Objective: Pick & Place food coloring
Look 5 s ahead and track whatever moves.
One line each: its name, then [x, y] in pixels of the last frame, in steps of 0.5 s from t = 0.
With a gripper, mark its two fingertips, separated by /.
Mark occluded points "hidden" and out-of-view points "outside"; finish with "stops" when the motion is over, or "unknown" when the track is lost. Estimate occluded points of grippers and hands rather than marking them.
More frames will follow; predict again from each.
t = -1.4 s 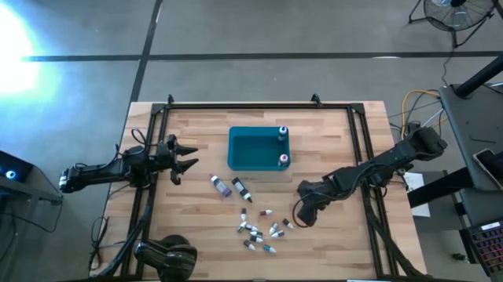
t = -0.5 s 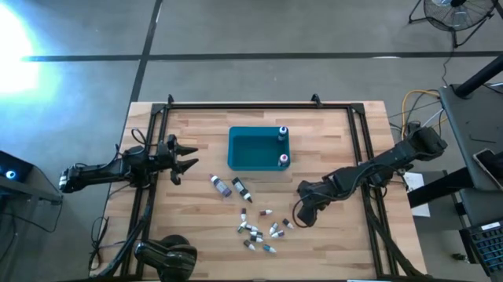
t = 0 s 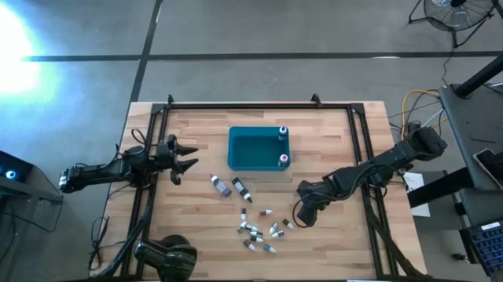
robot's right gripper: [302, 217]/[307, 209] [302, 217]/[307, 209] [297, 214]/[304, 209] [295, 214]/[302, 210] [283, 209]/[289, 204] [281, 214]/[287, 208] [287, 236]/[292, 227] [292, 232]/[299, 224] [290, 229]/[298, 222] [289, 227]/[294, 221] [289, 225]/[292, 221]

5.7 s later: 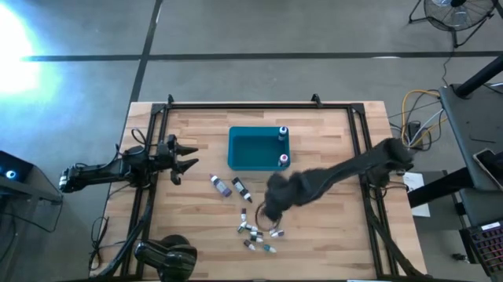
robot's left gripper: [198, 151]/[199, 159] [198, 151]/[199, 159] [197, 148]/[199, 157] [195, 145]/[196, 148] [196, 147]/[195, 149] [202, 163]/[206, 167] [213, 172]/[213, 181] [220, 172]/[216, 180] [220, 173]/[216, 181] [219, 177]/[216, 184] [211, 181]/[210, 184]
robot's right gripper: [275, 198]/[277, 196] [269, 147]/[274, 144] [269, 146]/[279, 138] [273, 149]/[282, 141] [273, 151]/[282, 143] [291, 173]/[300, 164] [305, 183]/[311, 172] [320, 178]/[325, 167] [325, 175]/[332, 165] stops

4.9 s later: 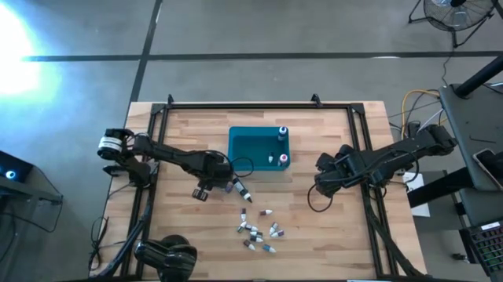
large purple food coloring bottle: [223, 184] [226, 175] [230, 155] [231, 154] [233, 157] [236, 159] [237, 162] [238, 162] [240, 161] stops
robot's left gripper: [216, 179]/[214, 183] [208, 191]/[208, 194] [220, 156]/[223, 156] [224, 162]/[227, 162] [224, 164]/[227, 164] [229, 161]/[233, 161] [227, 161]/[234, 161] [228, 164]/[234, 164] [232, 162]/[237, 162] [235, 155]/[240, 157] [232, 169]/[231, 175]
robot's right gripper: [325, 175]/[332, 165] [325, 175]/[331, 165] [323, 174]/[330, 164] [322, 173]/[330, 163] [321, 171]/[328, 162] [320, 168]/[328, 160] stops

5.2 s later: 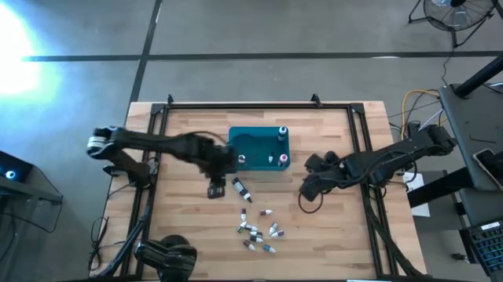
large black food coloring bottle: [241, 189] [241, 189] [241, 189] hidden hidden hidden [277, 200] [305, 217] [331, 241] [334, 243] [336, 242]
robot's left gripper: [226, 176]/[226, 183] [212, 172]/[215, 178] [210, 176]/[213, 181] [209, 181]/[212, 186] [209, 181]/[212, 187] [209, 180]/[212, 186] [209, 179]/[212, 185] [211, 176]/[214, 182] stops
robot's right gripper: [303, 180]/[310, 171] [276, 196]/[283, 188] [249, 199]/[258, 191] [242, 202]/[251, 195] [245, 198]/[252, 193] [246, 198]/[250, 194] [283, 206]/[287, 202] [310, 224]/[313, 219] [338, 248]/[341, 243] [342, 251]/[347, 244] [339, 244]/[344, 234]

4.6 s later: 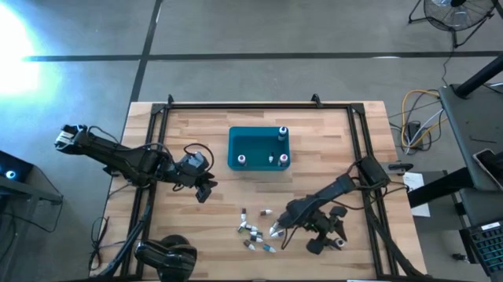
robot's right gripper: [341, 251]/[346, 243] [340, 243]/[345, 232] [330, 243]/[337, 234] [336, 238]/[348, 237] [337, 246]/[349, 244] [339, 241]/[351, 240] [339, 241]/[351, 240] [337, 243]/[349, 241] [336, 242]/[345, 241] [332, 241]/[338, 240] [293, 174]/[299, 172]

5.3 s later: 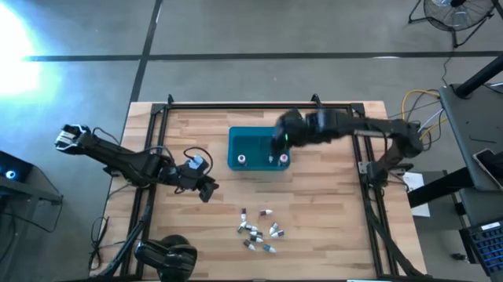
robot's left gripper: [216, 181]/[219, 185] [210, 183]/[214, 187] [201, 184]/[205, 188] [197, 183]/[201, 187] [211, 177]/[215, 179] [222, 171]/[225, 174] [227, 165]/[230, 167] [237, 195]/[241, 198] [246, 209]/[251, 212] [244, 210]/[251, 212] [244, 213]/[251, 215]
robot's right gripper: [282, 140]/[287, 138] [286, 139]/[290, 136] [279, 146]/[284, 143] [278, 147]/[285, 141] [280, 144]/[289, 134] [297, 160]/[305, 151] [302, 180]/[312, 174] [298, 202]/[308, 197] [310, 205]/[320, 200] [321, 200]/[328, 191] [322, 200]/[329, 191]

